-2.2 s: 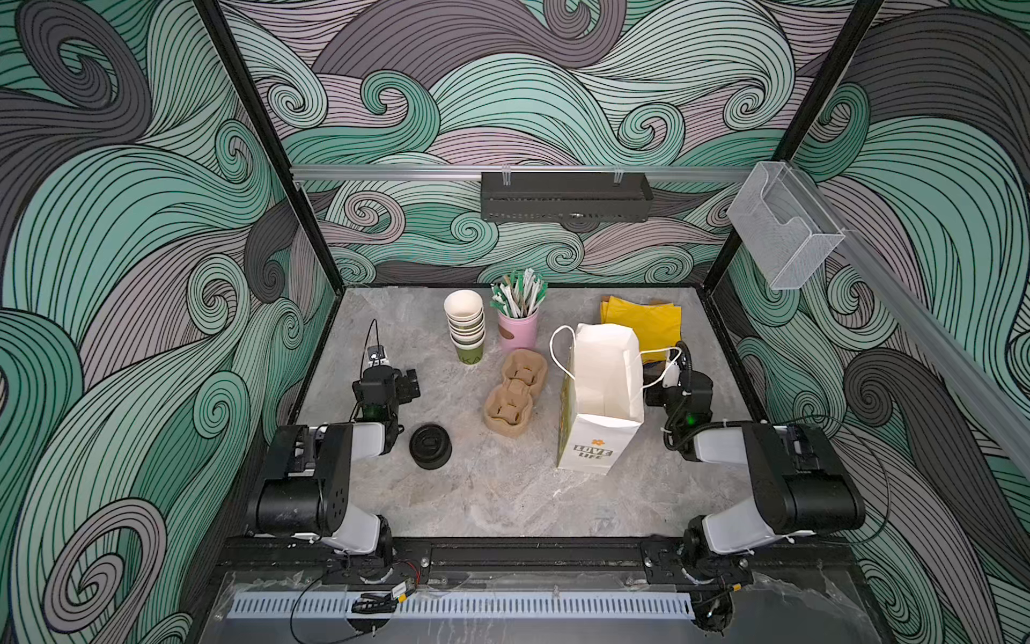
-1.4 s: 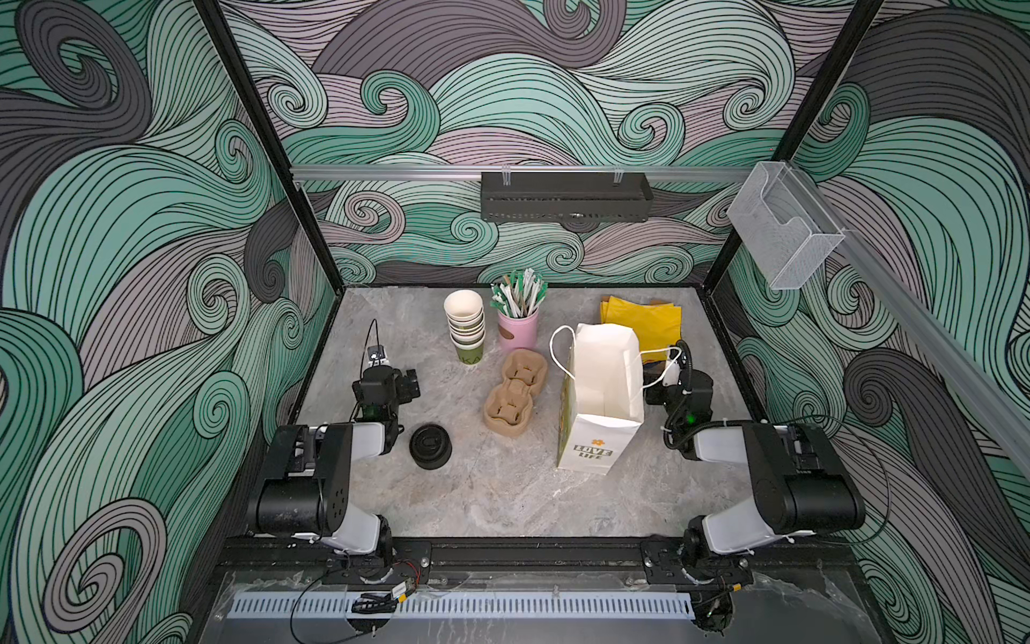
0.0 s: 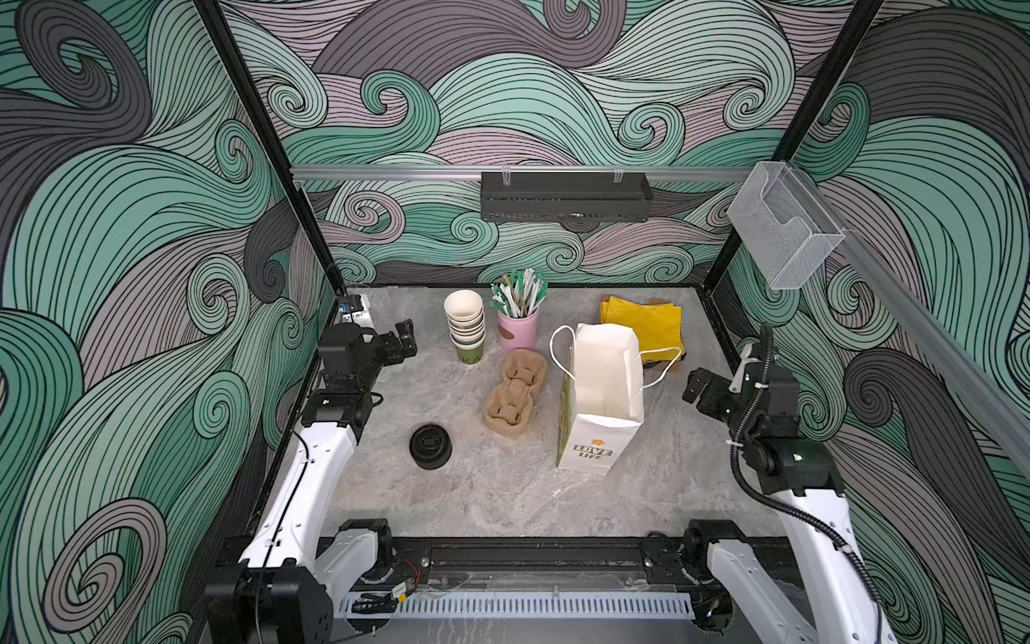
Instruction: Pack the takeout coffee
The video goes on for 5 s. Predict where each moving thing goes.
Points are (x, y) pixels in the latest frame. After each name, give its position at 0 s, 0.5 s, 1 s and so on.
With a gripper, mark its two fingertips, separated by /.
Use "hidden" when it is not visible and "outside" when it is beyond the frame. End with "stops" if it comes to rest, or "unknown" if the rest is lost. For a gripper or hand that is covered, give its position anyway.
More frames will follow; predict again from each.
green paper cup: (464, 312) (464, 312) (464, 312) (464, 312) (464, 312) (464, 312) (464, 310) (465, 298) (462, 285) (465, 341) (482, 433)
left gripper: (409, 322)/(415, 351) (457, 326)/(453, 356) (468, 336)/(467, 363) (454, 317)/(457, 338) (447, 289)/(447, 301) (452, 294)/(448, 304) (454, 295)/(448, 302) (453, 285)/(448, 291) (447, 275)/(442, 282) (447, 334)/(442, 340) (464, 423)/(460, 430)
right gripper: (694, 372)/(684, 399) (678, 349)/(678, 375) (668, 334)/(679, 362) (654, 310)/(668, 341) (635, 311)/(648, 339) (644, 317)/(656, 346) (645, 318)/(656, 347) (647, 319)/(658, 348) (647, 319)/(658, 348) (642, 317)/(653, 346) (635, 316)/(645, 343)

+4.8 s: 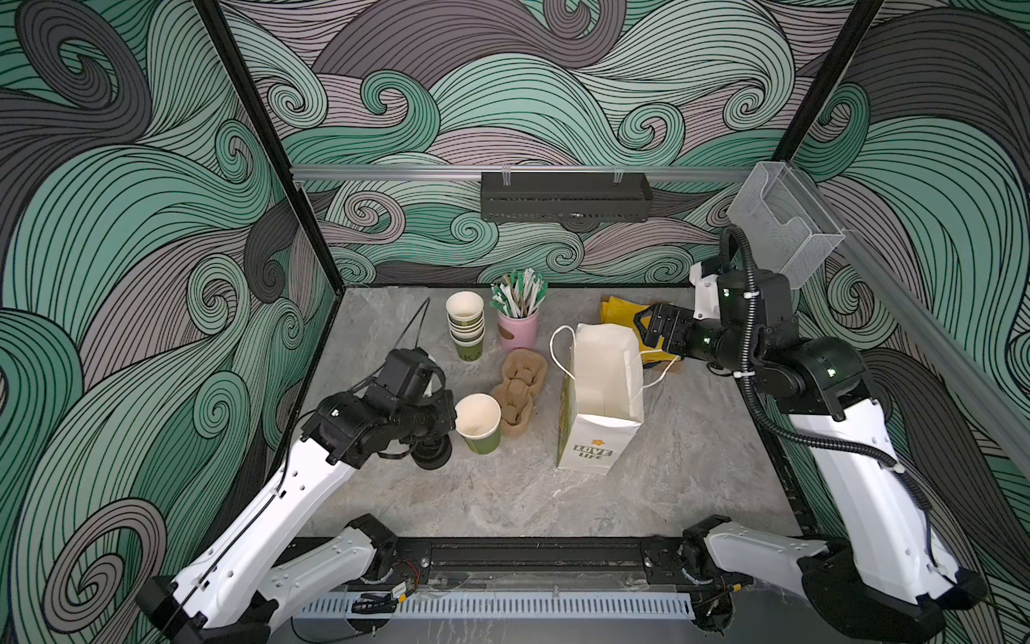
green paper cup: (478, 423) (487, 448) (489, 460) stops
left gripper: (459, 414)/(454, 420) (472, 436)/(469, 446) (482, 440)/(477, 458) (441, 365)/(446, 396) (338, 359)/(362, 377) (317, 377)/(344, 386) (295, 373)/(319, 379) (290, 361)/(307, 365) stops
right gripper: (636, 316)/(645, 343) (635, 316)/(645, 343) (635, 315)/(646, 343) (565, 317)/(579, 346) (446, 443)/(472, 467) (418, 459)/(447, 475) (418, 441)/(438, 453) stops

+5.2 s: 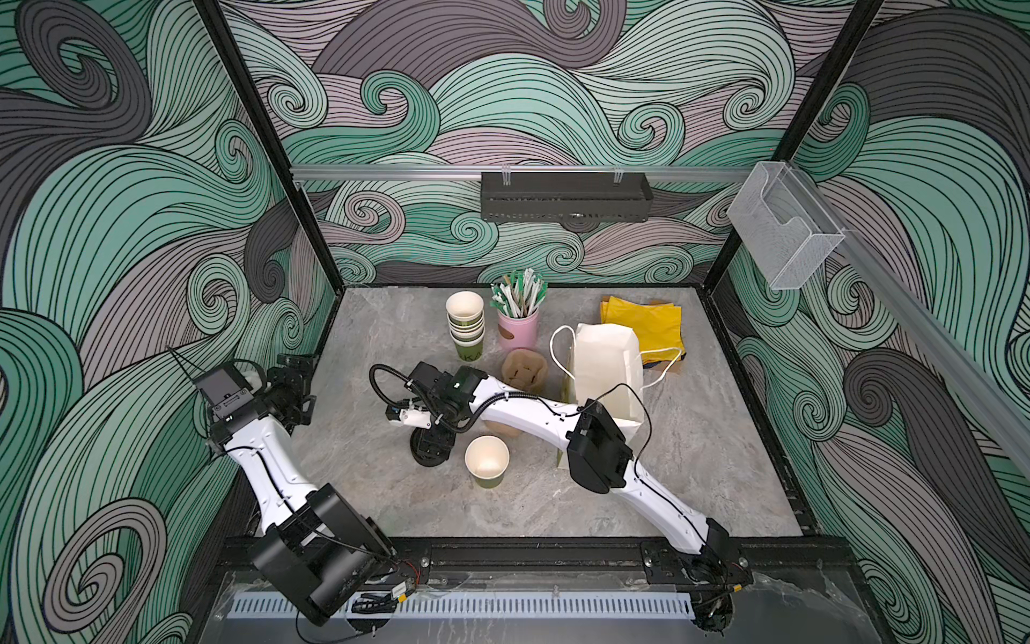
right gripper: (418, 448)/(439, 456) (418, 452)/(441, 459) (418, 452)/(441, 459) (419, 461)/(447, 466) (419, 462)/(449, 468) (418, 462)/(446, 468) (417, 461)/(445, 466) (417, 460)/(444, 465) (417, 457)/(445, 461) (423, 447)/(452, 454) (433, 437)/(462, 447)

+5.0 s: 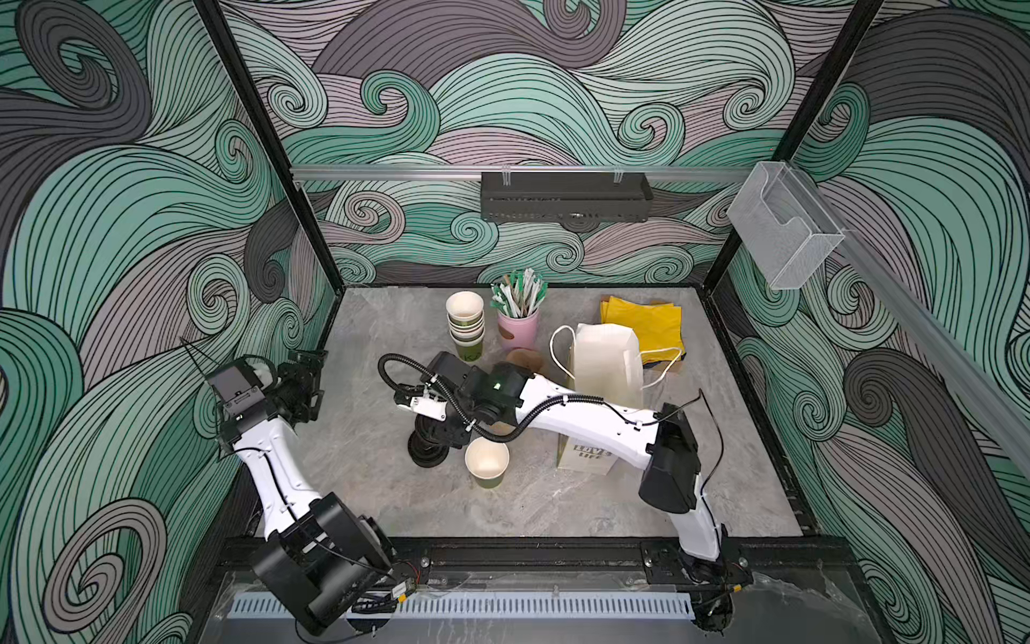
black cup lid: (438, 427) (488, 439) (489, 448) (488, 457) stops
left gripper: (299, 349)/(325, 354) (351, 346)/(379, 356) (370, 363)/(397, 374) (387, 382)/(411, 393) (391, 386)/(416, 398) (392, 386)/(417, 398) (393, 386)/(417, 398) (394, 386)/(418, 398) (394, 386)/(418, 398) (414, 404)/(435, 424) (424, 414)/(440, 436)
right gripper: (430, 436)/(459, 446) (478, 448)/(509, 460) (479, 456)/(509, 467) (477, 463)/(506, 475) stops

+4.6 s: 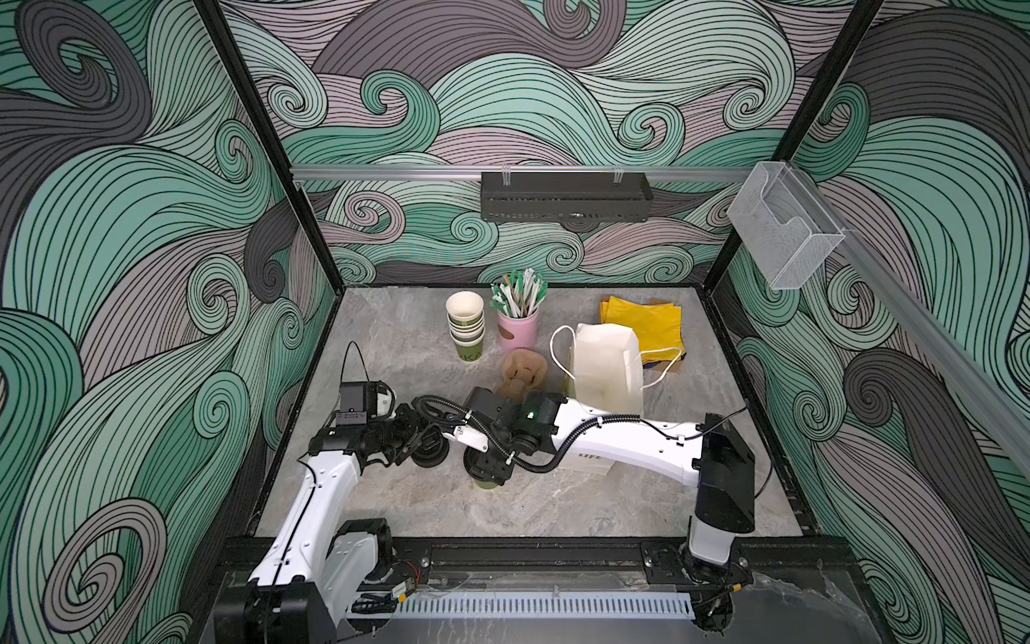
left gripper: (422, 411)/(441, 433) (425, 415)/(440, 438) (427, 417)/(440, 440) (427, 417)/(441, 440) (433, 421)/(441, 446) (442, 426)/(440, 456) (450, 432)/(440, 466) (460, 440)/(447, 473) (469, 449)/(459, 477) stops
right gripper: (476, 470)/(504, 481) (476, 469)/(504, 480) (477, 468)/(505, 479) (477, 468)/(504, 479) (476, 468)/(503, 480) (475, 468)/(503, 480) (475, 467)/(502, 480) (474, 468)/(502, 481) (473, 469)/(501, 482) (483, 460)/(504, 480) (498, 443)/(509, 474)

